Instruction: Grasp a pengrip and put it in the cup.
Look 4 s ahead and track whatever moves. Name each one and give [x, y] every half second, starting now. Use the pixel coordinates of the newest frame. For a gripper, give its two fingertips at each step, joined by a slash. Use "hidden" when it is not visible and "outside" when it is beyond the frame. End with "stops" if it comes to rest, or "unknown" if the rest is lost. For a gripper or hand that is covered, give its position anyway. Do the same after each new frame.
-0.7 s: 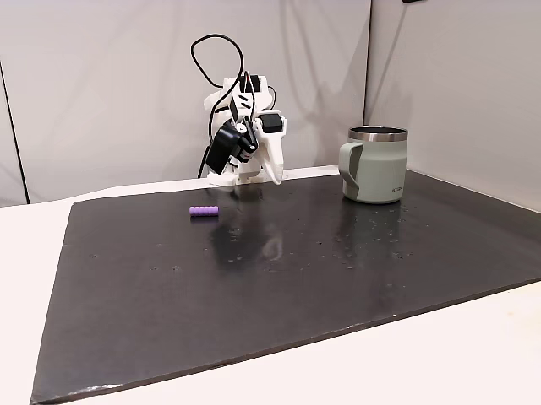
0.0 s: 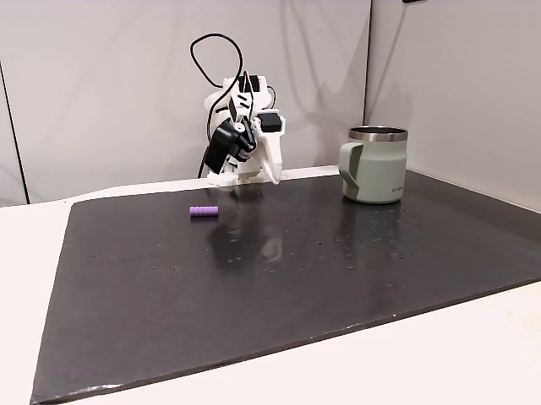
purple pen grip: [204, 211] [204, 211] [204, 211] [204, 211] [204, 211] [203, 197] [258, 144] [306, 129] [354, 113]
white robot gripper: [276, 183]/[274, 181] [246, 184]/[246, 180] [217, 185]/[219, 178] [205, 198]/[208, 191] [205, 218]/[207, 212] [204, 201]/[205, 197] [260, 145]/[259, 144] [310, 129]/[304, 130] [359, 113]/[350, 115]

